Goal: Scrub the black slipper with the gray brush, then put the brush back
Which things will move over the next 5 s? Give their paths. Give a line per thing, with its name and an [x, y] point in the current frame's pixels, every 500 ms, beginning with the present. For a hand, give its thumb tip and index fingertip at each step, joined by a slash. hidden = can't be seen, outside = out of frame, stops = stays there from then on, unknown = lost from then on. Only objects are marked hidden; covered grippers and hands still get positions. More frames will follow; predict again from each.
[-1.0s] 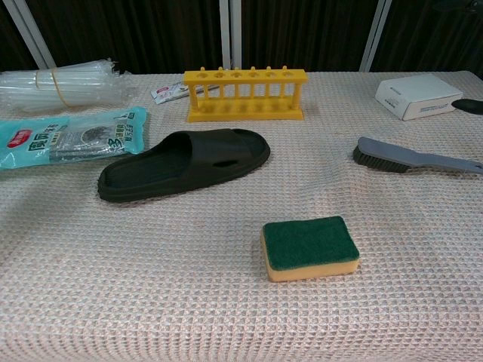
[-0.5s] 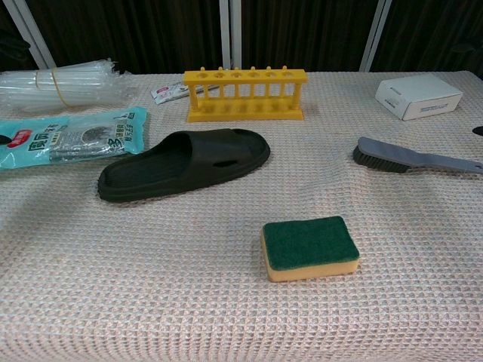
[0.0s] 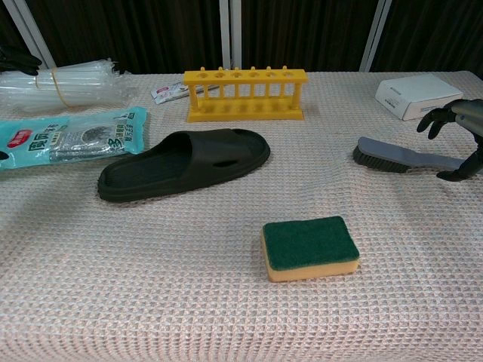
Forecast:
gray brush: [417, 158] [417, 158] [417, 158] [417, 158] [418, 152] [408, 119] [381, 84] [342, 71] [299, 107] [274, 125] [240, 131]
left robot hand: [8, 156]/[41, 63] [3, 158]/[38, 67] [1, 156]/[35, 66] [0, 158]/[35, 67] [0, 160]/[34, 69] [4, 162]/[39, 72] [25, 182]/[67, 96] [70, 203]/[113, 154] [95, 209]/[133, 183] stops
right robot hand: [437, 175]/[418, 130] [416, 170]/[405, 142] [410, 167]/[400, 146] [408, 167]/[400, 148] [409, 161]/[402, 141] [402, 129]/[395, 107] [380, 95]/[370, 72] [338, 79]/[331, 53] [294, 114]/[283, 96] [268, 133]/[258, 115] [236, 139]/[226, 119]

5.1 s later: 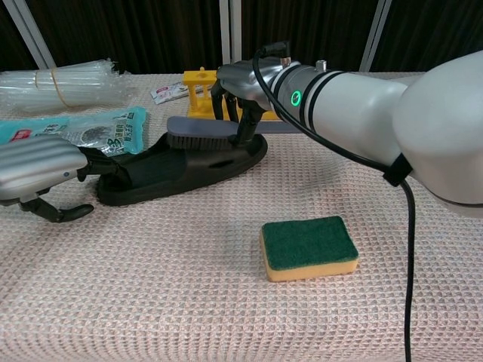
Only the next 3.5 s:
gray brush: [233, 131] [272, 122] [235, 132] [255, 114] [376, 100] [420, 154] [415, 166] [415, 170]
left robot hand: [93, 207]/[129, 184] [96, 207]/[132, 183] [96, 207]/[131, 183] [95, 201]/[130, 172] [81, 164]/[114, 109] [20, 106]/[41, 42] [25, 114]/[48, 53] [27, 119]/[50, 58]
right robot hand: [229, 140]/[220, 120] [266, 130]/[257, 111] [230, 140]/[220, 120] [250, 123]/[241, 103] [373, 110]/[359, 87] [418, 164]/[405, 143] [411, 176]/[397, 155] [413, 184]/[393, 159]

